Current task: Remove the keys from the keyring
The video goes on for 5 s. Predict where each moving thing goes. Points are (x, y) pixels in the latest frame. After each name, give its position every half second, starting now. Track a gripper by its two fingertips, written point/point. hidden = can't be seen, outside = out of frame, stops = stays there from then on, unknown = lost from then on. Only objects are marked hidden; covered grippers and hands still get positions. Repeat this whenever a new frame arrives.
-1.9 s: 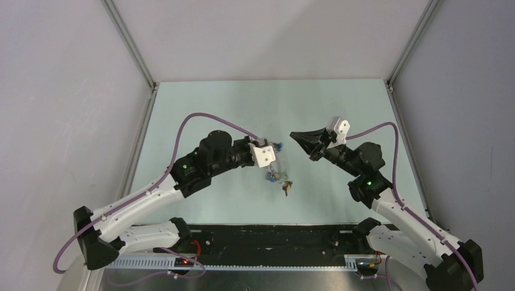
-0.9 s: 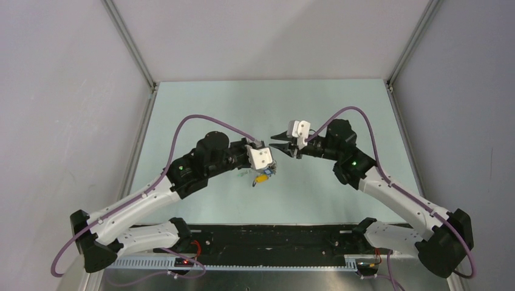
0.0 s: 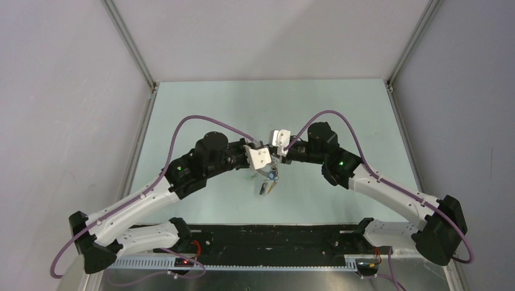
large metal keyring with tagged keys: (270, 169) (273, 166) (268, 166) (266, 166) (264, 165) (260, 164) (258, 164) (254, 166) stops
robot's left gripper: (260, 146)/(260, 146) (259, 144)/(259, 144) (260, 143)/(260, 143) (261, 144)/(261, 144) (259, 143)/(259, 143) (259, 143)/(259, 143) (253, 137)/(253, 137) (249, 140)/(249, 140) (249, 140)/(249, 140) (252, 144)/(252, 144) (254, 148)/(254, 148)
robot's right gripper: (261, 148)/(261, 147) (267, 144)/(267, 144) (266, 147)/(266, 147) (265, 149)/(267, 142) (268, 152)/(274, 136) (265, 149)/(278, 138) (258, 154)/(272, 144) (253, 161)/(263, 152) (263, 158)/(273, 148) (263, 159)/(270, 146) (261, 159)/(265, 143)

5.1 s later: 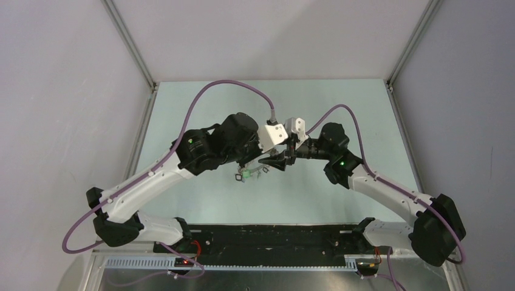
large metal keyring with tagged keys: (253, 165) (258, 165) (261, 165) (262, 168) (263, 173) (265, 171) (267, 164) (265, 168) (255, 168) stops
robot's right gripper: (258, 159)/(260, 143) (256, 157)/(256, 148) (257, 157)/(258, 150) (258, 157)/(258, 152) (261, 153)/(261, 153) (261, 154)/(262, 153) (266, 163)/(268, 147) (267, 148)/(267, 146) (263, 150)/(263, 146) (266, 150)/(267, 146) (267, 153)/(268, 149)

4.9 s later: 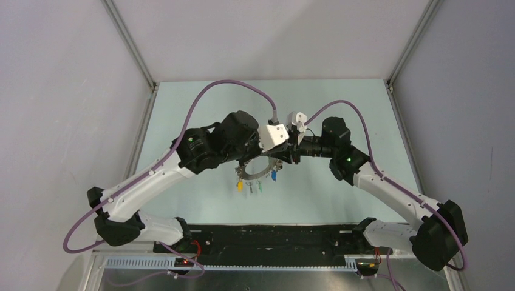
large metal keyring with tagged keys: (258, 168) (255, 167) (258, 172) (261, 168) (261, 162) (262, 158) (262, 158) (257, 158) (253, 159) (261, 161) (260, 158)
robot's left gripper: (255, 147)/(255, 147) (255, 148)/(255, 148) (256, 147)/(256, 147) (255, 143)/(255, 143) (254, 141)/(254, 141) (257, 137)/(257, 137) (256, 134)/(256, 134) stops
robot's right gripper: (267, 153)/(268, 149) (267, 156)/(268, 151) (264, 156)/(264, 152) (262, 148)/(263, 142) (259, 144)/(259, 141) (260, 142)/(260, 142) (257, 138)/(257, 138) (252, 137)/(252, 137) (265, 129)/(267, 130) (266, 149)/(272, 142) (257, 151)/(265, 143)

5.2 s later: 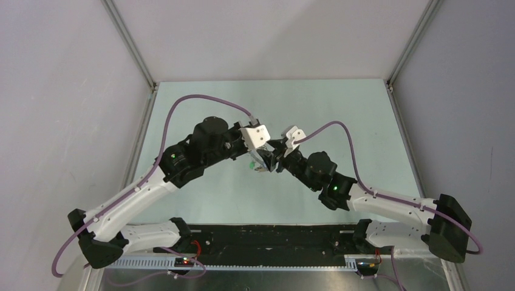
large metal keyring with tagged keys: (260, 157) (264, 160) (267, 163) (262, 164) (259, 166) (265, 160) (263, 146) (266, 152) (265, 149) (264, 147) (263, 144)
robot's left gripper: (252, 136)/(252, 136) (251, 136)/(251, 136) (258, 141)/(258, 141) (261, 150)/(261, 150) (262, 150)/(262, 150) (263, 148)/(263, 148) (264, 134)/(264, 134) (269, 137)/(269, 137) (269, 133)/(269, 133) stops
robot's right gripper: (257, 150)/(267, 141) (261, 147)/(270, 139) (276, 137)/(283, 130) (273, 153)/(276, 146) (271, 152)/(272, 148) (275, 150)/(277, 143) (276, 145)/(278, 140) (272, 142)/(274, 136) (270, 141)/(273, 133) (266, 137)/(269, 129) (262, 131)/(263, 129)

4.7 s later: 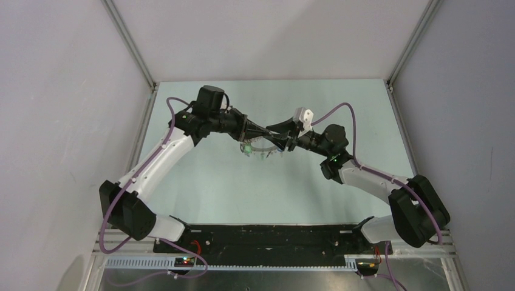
robot's left gripper: (269, 132)/(269, 132) (267, 129)/(267, 129) (265, 128)/(265, 128) (266, 128)/(266, 128) (268, 129)/(268, 129) (270, 128)/(270, 128) (272, 124)/(272, 124) (273, 122)/(273, 122) (267, 125)/(267, 125) (263, 133)/(263, 133) (259, 131)/(259, 131)
robot's right gripper: (263, 134)/(266, 127) (263, 130)/(263, 130) (268, 129)/(268, 129) (270, 125)/(270, 125) (272, 126)/(272, 126) (273, 131)/(273, 131) (267, 129)/(267, 129) (267, 140)/(270, 132) (282, 138)/(285, 130) (284, 136)/(287, 128) (283, 133)/(286, 124)

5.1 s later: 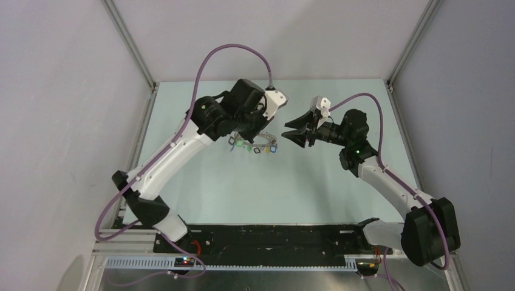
large metal keyring with tagged keys: (255, 141) (262, 163) (269, 154) (265, 151) (263, 155) (262, 151) (264, 147) (274, 147) (268, 156) (259, 164) (264, 164)
robot's right gripper: (282, 133)/(285, 124) (278, 134)/(279, 126) (270, 139)/(270, 131) (264, 138)/(264, 129) (259, 139)/(259, 133) (259, 138)/(259, 134) (262, 137)/(261, 135) (270, 130)/(270, 129) (274, 129)/(274, 127) (277, 135)/(277, 129) (263, 141)/(263, 134)

